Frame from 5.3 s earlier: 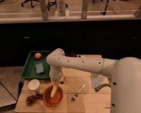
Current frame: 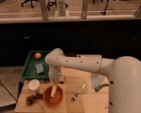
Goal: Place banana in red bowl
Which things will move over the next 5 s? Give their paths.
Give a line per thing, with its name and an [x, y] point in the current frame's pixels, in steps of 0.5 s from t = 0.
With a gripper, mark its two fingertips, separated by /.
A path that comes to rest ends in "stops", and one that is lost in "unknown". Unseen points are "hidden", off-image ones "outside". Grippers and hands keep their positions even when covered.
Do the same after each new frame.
yellow banana: [54, 90] [54, 90] [54, 90] [54, 90] [54, 90] [54, 90] [54, 90] [54, 90] [55, 92] stops
robot's right gripper: [55, 86]/[54, 86] [55, 86]/[54, 86] [55, 86]/[54, 86] [55, 86]/[54, 86] [55, 86]/[54, 86] [55, 86]/[54, 86] [56, 86]/[52, 87] [61, 86]/[47, 87] [62, 86]/[45, 87] stops

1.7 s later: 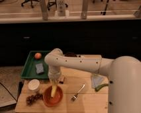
yellow banana: [54, 90] [54, 90] [54, 90] [54, 90] [54, 91] [55, 93] stops
robot's right gripper: [55, 86]/[54, 86] [55, 86]/[54, 86] [55, 86]/[54, 86] [58, 86]/[50, 87] [62, 85]/[46, 87] [62, 86]/[45, 87] stops

